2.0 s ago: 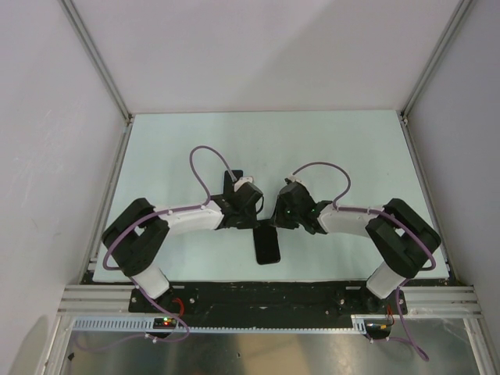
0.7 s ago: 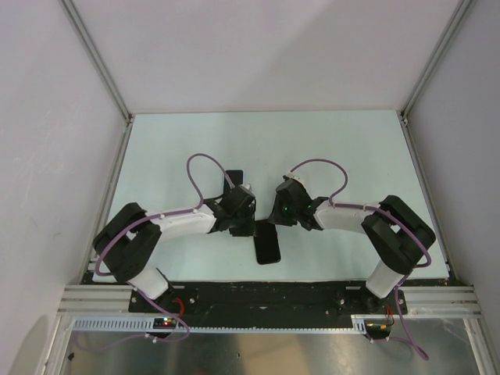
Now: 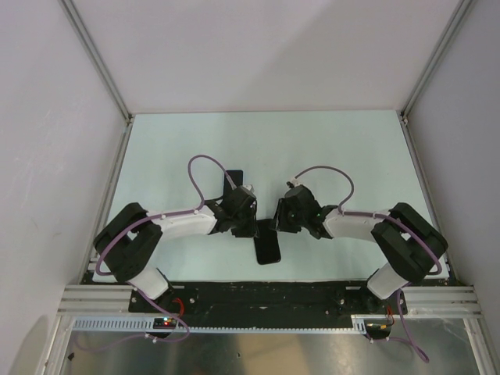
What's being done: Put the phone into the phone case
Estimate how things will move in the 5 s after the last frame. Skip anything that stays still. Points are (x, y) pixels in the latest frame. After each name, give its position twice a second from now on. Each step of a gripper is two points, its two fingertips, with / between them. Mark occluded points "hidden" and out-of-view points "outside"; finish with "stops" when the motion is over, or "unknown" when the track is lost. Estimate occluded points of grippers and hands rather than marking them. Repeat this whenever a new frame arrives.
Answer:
robot's left gripper: (253, 236)/(258, 235) (253, 236)/(258, 235) (254, 235)/(258, 235) (254, 235)/(258, 235) (254, 235)/(258, 235) (250, 227)/(257, 226) (235, 219)/(256, 216) (221, 221)/(243, 216) (220, 221)/(242, 216) (232, 233)/(249, 229) (247, 238)/(263, 234)
robot's right gripper: (271, 227)/(277, 228) (275, 230)/(275, 230) (276, 229)/(276, 229) (275, 227)/(275, 227) (275, 224)/(275, 224) (276, 227)/(293, 228) (271, 235)/(295, 235) (255, 251)/(280, 246) (256, 251)/(281, 246) (266, 241)/(291, 240) (273, 238)/(283, 239)

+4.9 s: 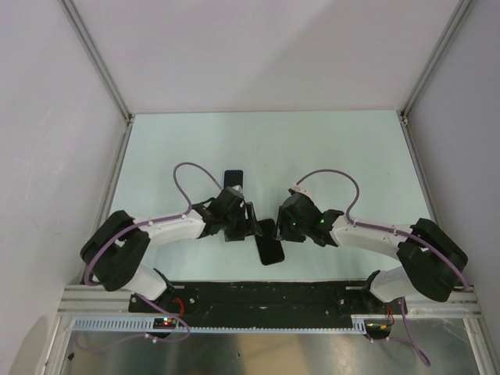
black phone in black case: (269, 242) (269, 242) (263, 241) (261, 239) (260, 238) (261, 238) (261, 238) (261, 237) (263, 235) (266, 233) (259, 224)
robot's left gripper: (245, 238)/(262, 234) (237, 232)/(253, 226) (230, 227)/(247, 218) (233, 231)/(249, 224) (230, 225)/(247, 217) (222, 222)/(238, 212) (223, 226)/(239, 217) (233, 230)/(247, 222) (249, 228)/(260, 221) (262, 223)/(262, 223) (258, 212)/(259, 212)
robot's right gripper: (273, 235)/(283, 236) (260, 248)/(284, 245) (254, 251)/(274, 245) (265, 246)/(273, 245) (255, 250)/(278, 246) (249, 244)/(274, 238) (251, 243)/(271, 239) (252, 242)/(272, 239) (253, 241)/(272, 239) (255, 239)/(276, 238) (277, 212)/(294, 214)

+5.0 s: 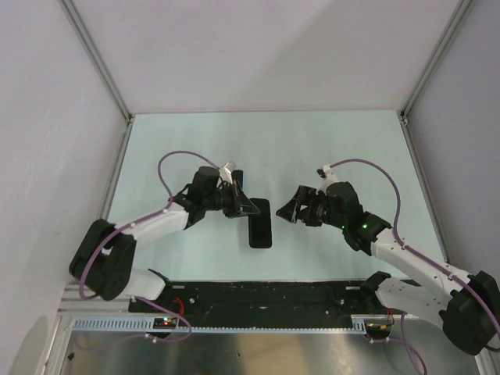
robot's right gripper: (278, 212)/(294, 214) (276, 207)/(281, 207) (275, 205)/(277, 204) (272, 211)/(273, 210) (274, 213)/(274, 212) (275, 215)/(277, 212) (271, 214)/(271, 214) (267, 195)/(273, 195) (265, 189)/(269, 189) (267, 192)/(270, 192) (269, 192)/(271, 192)

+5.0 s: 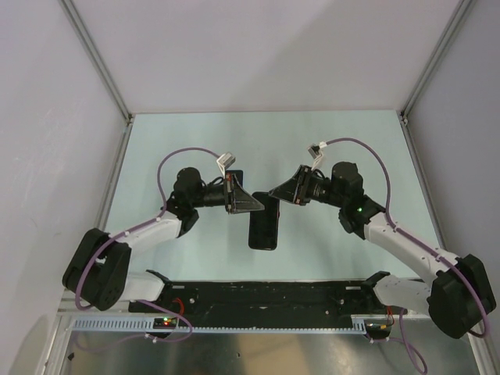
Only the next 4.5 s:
black phone in black case: (264, 221) (265, 220) (266, 217) (268, 211) (270, 204) (272, 198) (273, 194) (275, 191) (271, 188) (268, 188)
robot's left gripper: (264, 206)/(264, 206) (264, 205)/(264, 205) (265, 203)/(265, 203) (266, 198)/(266, 197) (270, 186)/(270, 186) (271, 188)/(271, 187) (270, 188)/(271, 186) (240, 173)/(255, 160) (206, 195)/(224, 182) (205, 202)/(223, 191)
robot's right gripper: (269, 192)/(272, 192) (270, 191)/(273, 190) (275, 189)/(281, 188) (274, 197)/(298, 195) (262, 215)/(288, 210) (260, 212)/(285, 206) (262, 210)/(284, 206) (266, 201)/(287, 199) (259, 192)/(279, 190) (258, 194)/(278, 193)

